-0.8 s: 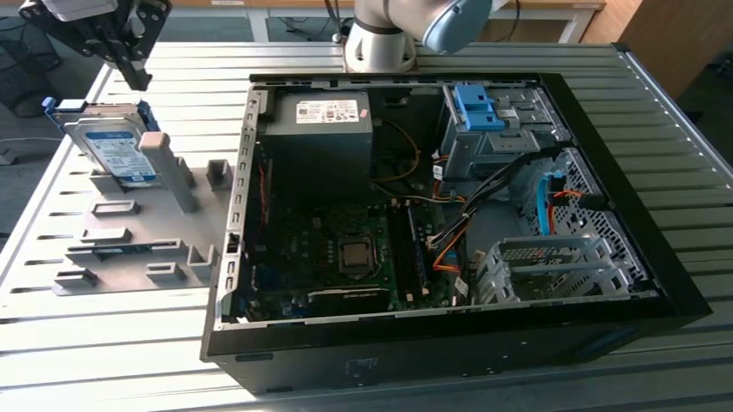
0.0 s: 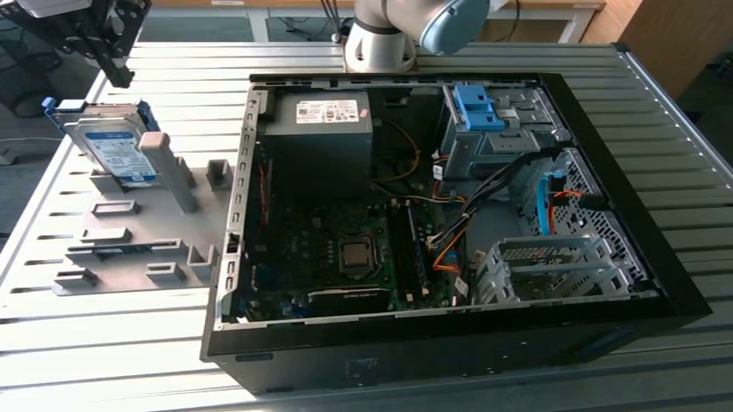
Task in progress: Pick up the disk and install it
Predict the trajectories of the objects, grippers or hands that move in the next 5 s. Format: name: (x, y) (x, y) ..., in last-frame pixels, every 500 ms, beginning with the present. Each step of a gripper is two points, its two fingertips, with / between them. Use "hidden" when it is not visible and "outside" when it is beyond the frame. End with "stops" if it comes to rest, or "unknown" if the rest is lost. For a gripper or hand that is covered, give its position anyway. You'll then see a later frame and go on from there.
gripper: (135, 88)/(135, 88) (126, 87)/(126, 87) (124, 87)/(124, 87) (124, 87)/(124, 87) (119, 87)/(118, 87) (100, 86)/(99, 86) (83, 85)/(82, 85) (70, 83)/(69, 83) (64, 83)/(63, 83) stops

